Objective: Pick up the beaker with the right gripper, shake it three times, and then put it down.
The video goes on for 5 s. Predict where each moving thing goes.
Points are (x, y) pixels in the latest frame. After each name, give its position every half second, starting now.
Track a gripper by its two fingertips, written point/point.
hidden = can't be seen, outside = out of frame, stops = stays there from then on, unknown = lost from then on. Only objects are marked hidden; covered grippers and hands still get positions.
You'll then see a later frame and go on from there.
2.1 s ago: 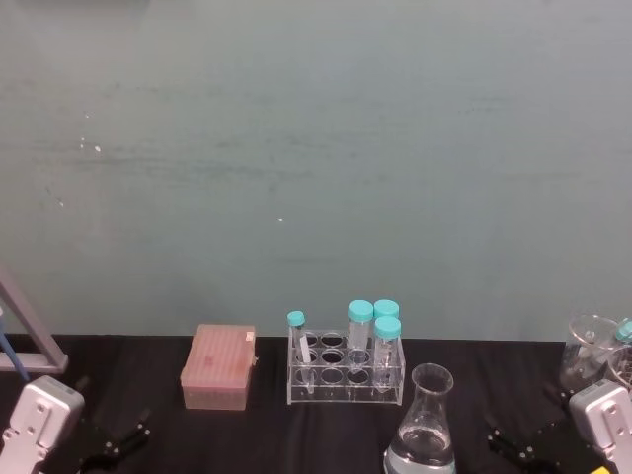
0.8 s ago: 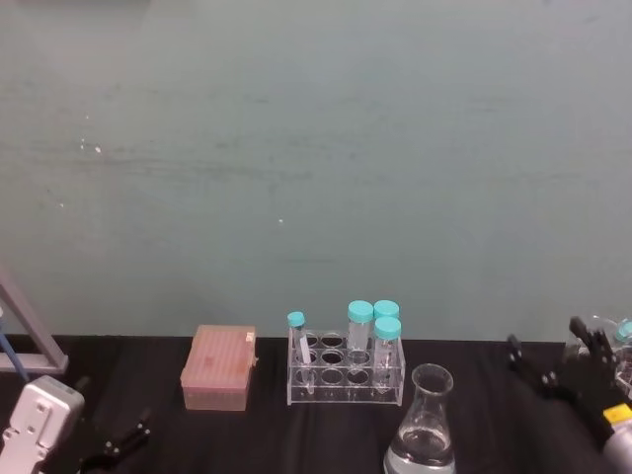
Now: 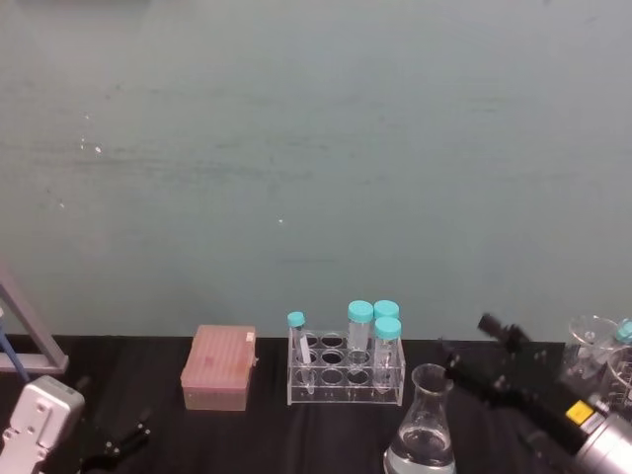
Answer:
robot's right gripper: (436, 351)/(480, 326) (421, 395)/(466, 369) (406, 404)/(451, 379) (398, 403)/(443, 378) (393, 405)/(439, 380) (392, 406)/(438, 381) (393, 407)/(439, 382) (395, 405)/(441, 380) (396, 407)/(442, 383) (401, 403)/(435, 384) (407, 399)/(429, 388)

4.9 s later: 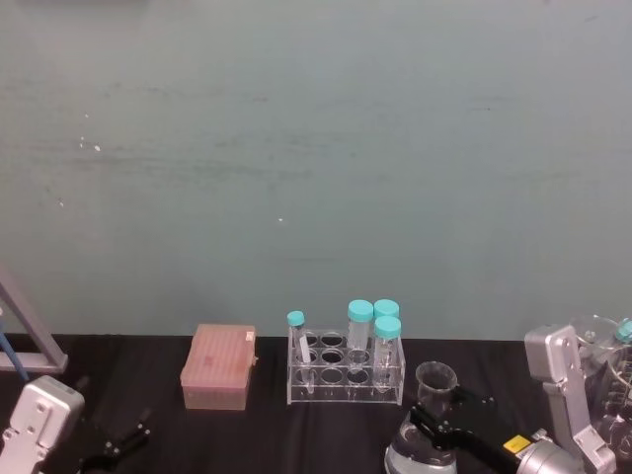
clear conical flask with liquid: (425, 432) (424, 428) (426, 406) (428, 383) (427, 378) (450, 372) (502, 351) (508, 351) (470, 370) (451, 385) (447, 390)
robot's right gripper: (407, 399)/(429, 388) (407, 399)/(429, 388) (407, 362)/(429, 351) (411, 331)/(433, 325) (452, 326)/(461, 344) (448, 329)/(469, 332) (461, 344)/(478, 318) (459, 345)/(474, 318) (444, 332)/(467, 317) (435, 342)/(459, 332) (432, 347)/(455, 337)

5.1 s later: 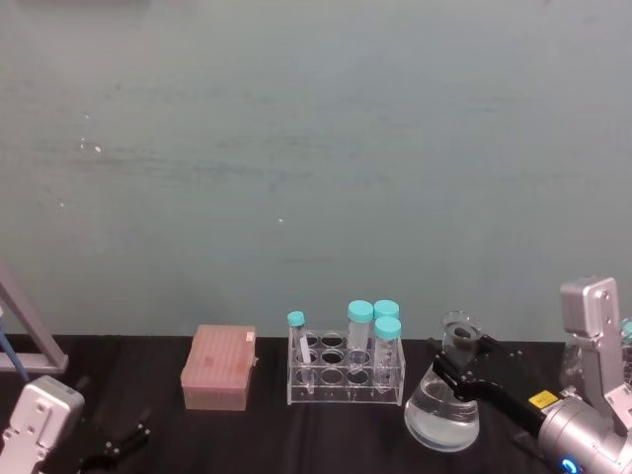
clear conical flask with liquid: (446, 391) (420, 389) (420, 373) (439, 381) (495, 363) (499, 358) (459, 380) (456, 391) (447, 393) (414, 382) (429, 375)
robot's right gripper: (432, 347)/(455, 337) (420, 332)/(439, 331) (436, 316)/(446, 331) (431, 331)/(451, 330) (459, 346)/(478, 321) (458, 333)/(479, 311) (446, 336)/(470, 328) (442, 347)/(466, 338) (440, 349)/(464, 340) (424, 317)/(438, 325) (439, 320)/(448, 335)

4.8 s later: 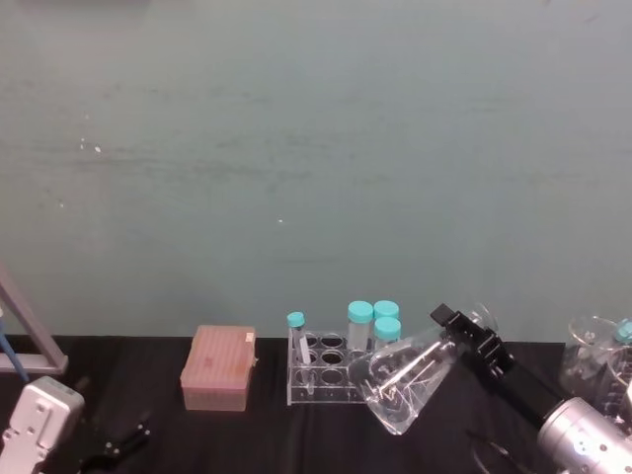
clear conical flask with liquid: (416, 369) (448, 384) (533, 357) (497, 368) (465, 378) (464, 380) (463, 380) (450, 381) (438, 401) (443, 420) (433, 424)
robot's right gripper: (437, 314)/(444, 330) (445, 335)/(467, 330) (474, 359)/(490, 332) (464, 343)/(484, 320) (454, 331)/(478, 324) (450, 336)/(473, 327) (447, 336)/(471, 327) (443, 335)/(467, 326) (425, 354)/(448, 345) (426, 381)/(448, 371) (415, 384)/(438, 373)

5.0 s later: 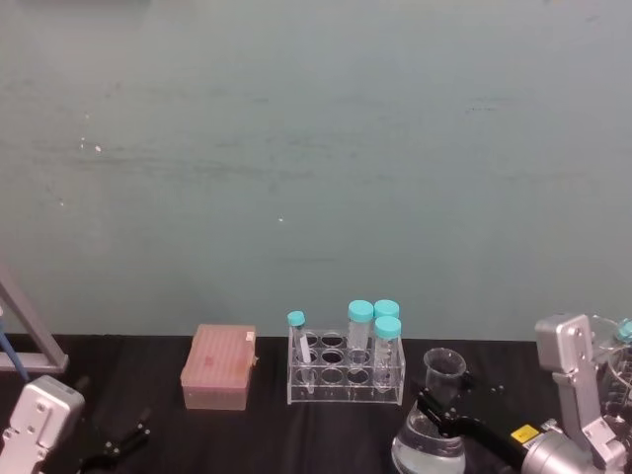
robot's right gripper: (415, 384)/(438, 373) (406, 387)/(429, 376) (406, 387)/(428, 376) (410, 386)/(432, 376) (410, 389)/(432, 379) (409, 392)/(431, 382) (409, 393)/(431, 383) (407, 392)/(429, 382) (406, 393)/(428, 382) (406, 392)/(428, 382) (396, 397)/(437, 378)

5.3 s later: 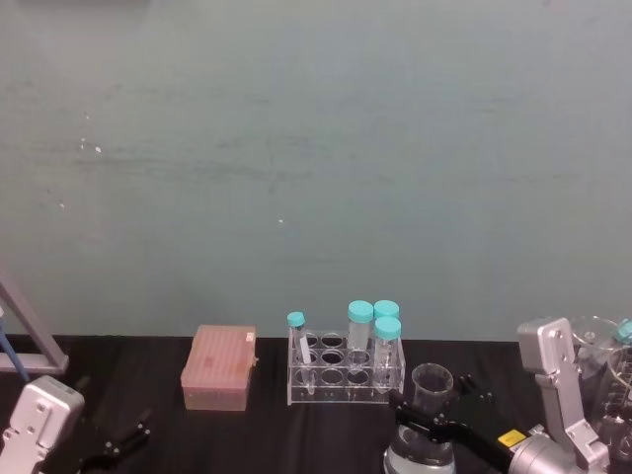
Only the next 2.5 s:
robot's right gripper: (393, 399)/(441, 377) (400, 391)/(448, 369) (418, 351)/(468, 332) (501, 349)/(563, 340) (501, 362)/(563, 354) (497, 369)/(557, 355)

